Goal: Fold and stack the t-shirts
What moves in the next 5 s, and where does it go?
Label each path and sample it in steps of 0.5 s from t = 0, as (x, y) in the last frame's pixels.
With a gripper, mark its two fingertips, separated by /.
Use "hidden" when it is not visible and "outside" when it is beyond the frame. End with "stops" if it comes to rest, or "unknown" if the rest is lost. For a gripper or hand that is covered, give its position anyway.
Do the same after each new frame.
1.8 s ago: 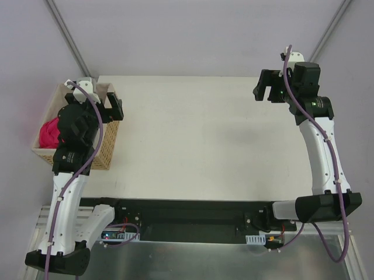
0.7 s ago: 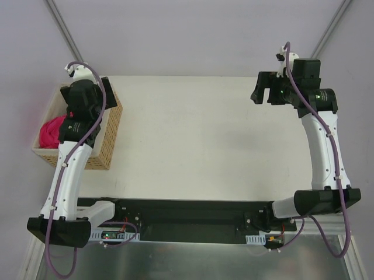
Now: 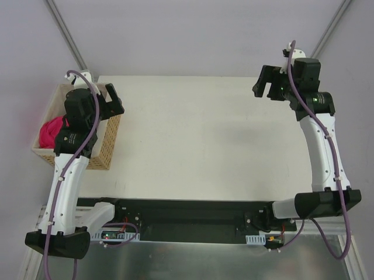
robot's left gripper: (94, 105)/(119, 99) (121, 112)/(140, 105) (134, 121)/(150, 112) (126, 121)/(144, 114) (107, 115)/(131, 110) (81, 123)/(106, 116) (71, 136)/(93, 125) (68, 143)/(88, 130) (73, 141)/(90, 129) (75, 134)/(86, 127) (77, 134)/(86, 127)
robot's right gripper: (254, 88)/(275, 90) (228, 98)/(246, 104) (212, 102)/(230, 107) (204, 100)/(220, 102) (211, 96)/(231, 92) (218, 99)/(239, 94) (219, 98)/(240, 94) (216, 103)/(238, 99) (215, 103)/(236, 99) (212, 101)/(233, 97) (212, 99)/(233, 95)

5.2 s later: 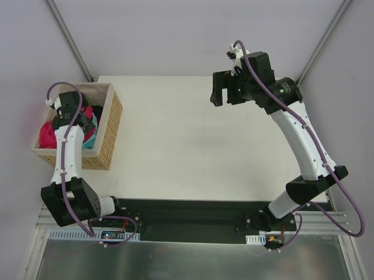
red t-shirt: (65, 131) (66, 130) (67, 129) (71, 127) (85, 124) (99, 122) (111, 120) (121, 119) (128, 119) (133, 120) (137, 121)
robot's left gripper: (79, 135)/(86, 130) (85, 134)/(86, 133) (88, 128)/(89, 128) (95, 115)/(96, 115) (122, 104)/(123, 104) (147, 98)/(148, 98) (172, 96)/(172, 97) (190, 95)/(190, 95) (195, 96)/(196, 96) (202, 100)/(203, 100) (209, 105)/(210, 106)
robot's right gripper: (212, 99)/(233, 95) (212, 99)/(233, 95) (210, 100)/(231, 96) (209, 100)/(229, 95) (208, 103)/(228, 97) (220, 97)/(241, 93) (242, 87)/(264, 86) (259, 83)/(282, 84) (265, 82)/(287, 84) (270, 81)/(292, 84) (269, 80)/(291, 84)

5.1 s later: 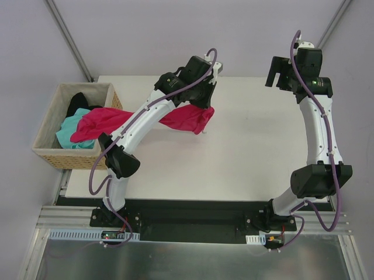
red t-shirt: (137, 121) (141, 122) (143, 123) (140, 132) (133, 136) stops
robot's left gripper: (209, 105)/(210, 106) (213, 109)/(214, 110) (216, 112)/(217, 113) (213, 111)/(223, 117) (202, 103)/(215, 110) (162, 99)/(175, 101) (128, 103)/(142, 100) (114, 111)/(127, 106) (103, 118)/(114, 113) (93, 125)/(105, 118) (93, 126)/(104, 120)
robot's right gripper: (269, 80)/(291, 84) (268, 80)/(291, 84) (268, 80)/(290, 84) (267, 80)/(289, 84) (266, 80)/(288, 84) (264, 82)/(285, 86) (262, 82)/(283, 86) (260, 80)/(281, 85) (249, 82)/(270, 85) (250, 82)/(270, 84) (240, 80)/(260, 82)

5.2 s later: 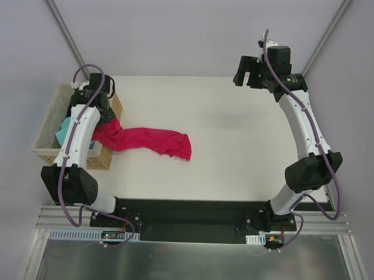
red t-shirt: (133, 136) (133, 136) (135, 136) (135, 136) (135, 136) (135, 136) (135, 136) (135, 136) (135, 136) (141, 134) (147, 128)
robot's left gripper: (96, 126)/(105, 122) (101, 124)/(102, 124) (102, 123)/(102, 122) (102, 127)/(102, 126) (101, 127)/(102, 127) (103, 127)/(103, 127) (103, 126)/(104, 126) (103, 126)/(104, 126) (103, 125)/(104, 125) (106, 111)/(107, 110) (108, 100)/(109, 99)
robot's right gripper: (234, 80)/(254, 81) (227, 82)/(243, 84) (202, 106)/(215, 107) (189, 125)/(200, 125) (183, 131)/(195, 130) (180, 136)/(187, 135) (177, 137)/(184, 136) (177, 139)/(181, 139) (181, 141)/(181, 141) (187, 118)/(187, 118) (201, 105)/(201, 105)

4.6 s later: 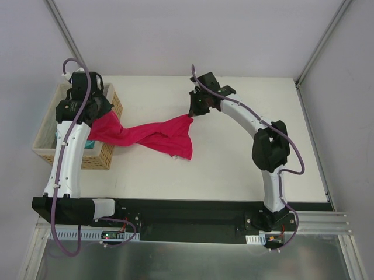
red t-shirt: (142, 134) (148, 127) (156, 119) (166, 114) (172, 109) (176, 105) (181, 101) (186, 97) (192, 93) (194, 91) (196, 96)
robot's left gripper: (106, 108)/(107, 108) (108, 99)/(109, 98) (108, 95)/(109, 95) (111, 94)/(111, 94) (111, 90)/(112, 90) (114, 85)/(115, 85) (113, 70)/(113, 70) (111, 65)/(112, 64) (104, 56)/(105, 56) (100, 55)/(101, 55) (95, 56)/(96, 56)
robot's right gripper: (190, 116)/(190, 116) (202, 103)/(202, 103) (213, 81)/(213, 81) (222, 78)/(222, 78) (235, 68)/(235, 68) (252, 56)/(252, 56) (259, 51)/(259, 51) (276, 40)/(276, 40) (289, 36)/(289, 36) (294, 38)/(294, 38) (307, 45)/(307, 45)

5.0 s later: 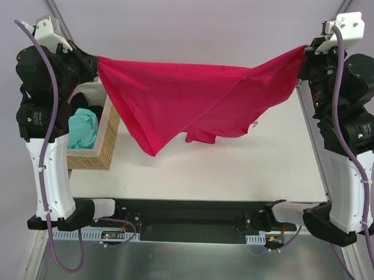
red t-shirt: (196, 97) (199, 101) (199, 101) (202, 106) (200, 113) (200, 116) (201, 119) (200, 125) (199, 131) (197, 130) (196, 129)
robot's left gripper: (95, 56)/(96, 56) (94, 61)/(95, 60) (91, 62)/(92, 62) (89, 64)/(90, 63) (92, 69)/(92, 69) (90, 75)/(91, 74) (88, 78)/(89, 78) (86, 86)/(87, 86) (88, 93)/(89, 93) (88, 98)/(89, 98) (86, 102)/(87, 102)
robot's right gripper: (308, 45)/(308, 45) (314, 49)/(314, 49) (322, 48)/(322, 48) (335, 56)/(335, 56) (326, 59)/(326, 59) (329, 63)/(329, 63) (331, 65)/(331, 65) (334, 80)/(334, 80) (333, 85)/(333, 85) (324, 89)/(324, 89) (327, 93)/(327, 93)

